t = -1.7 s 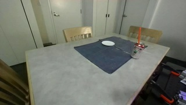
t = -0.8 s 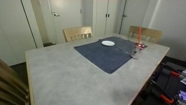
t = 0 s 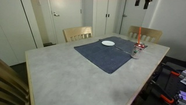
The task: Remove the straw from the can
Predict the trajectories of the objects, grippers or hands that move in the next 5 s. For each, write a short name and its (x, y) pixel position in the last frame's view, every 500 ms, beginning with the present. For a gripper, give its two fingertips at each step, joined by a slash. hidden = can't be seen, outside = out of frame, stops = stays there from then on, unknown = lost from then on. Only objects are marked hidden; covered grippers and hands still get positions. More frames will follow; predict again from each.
gripper: (145, 9)/(137, 6) (144, 12)/(136, 10) (145, 20)/(135, 19) (146, 19)/(135, 20) (146, 19)/(135, 19) (146, 23)/(135, 23) (147, 27)/(136, 28) (147, 30)/(135, 31) (142, 31)/(132, 31) (140, 32)/(134, 32) (143, 32)/(143, 32)

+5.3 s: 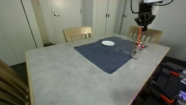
orange straw: (139, 43) (139, 43) (137, 43) (140, 44) (143, 44) (145, 44) (145, 44) (145, 44) (145, 44) (145, 45) (148, 45)
red and silver soda can: (137, 51) (137, 51) (137, 50) (138, 51) (139, 52) (140, 52) (139, 52) (139, 52) (139, 52) (140, 52) (144, 52)
gripper: (145, 31)/(143, 31) (148, 29)/(140, 30) (150, 29)/(137, 30) (150, 28)/(137, 30) (150, 27)/(137, 29) (151, 28)/(138, 29) (152, 31)/(138, 33) (153, 34)/(139, 37) (153, 37)/(140, 39) (152, 39)/(144, 41) (153, 41)/(149, 42)

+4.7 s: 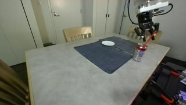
orange straw: (145, 45) (150, 46) (150, 46) (146, 44) (146, 37) (147, 29) (146, 21) (136, 21) (120, 30) (112, 35) (111, 43)
red and silver soda can: (140, 52) (146, 52) (147, 52) (143, 51) (141, 50) stops
gripper: (153, 40)/(145, 41) (152, 42)/(151, 42) (152, 42)/(151, 42) (149, 39)/(148, 39) (148, 33)/(147, 33) (151, 23)/(149, 23) (151, 15)/(149, 15) (138, 17)/(136, 17) (122, 27)/(121, 27) (113, 35)/(111, 36) (114, 35)/(112, 35)

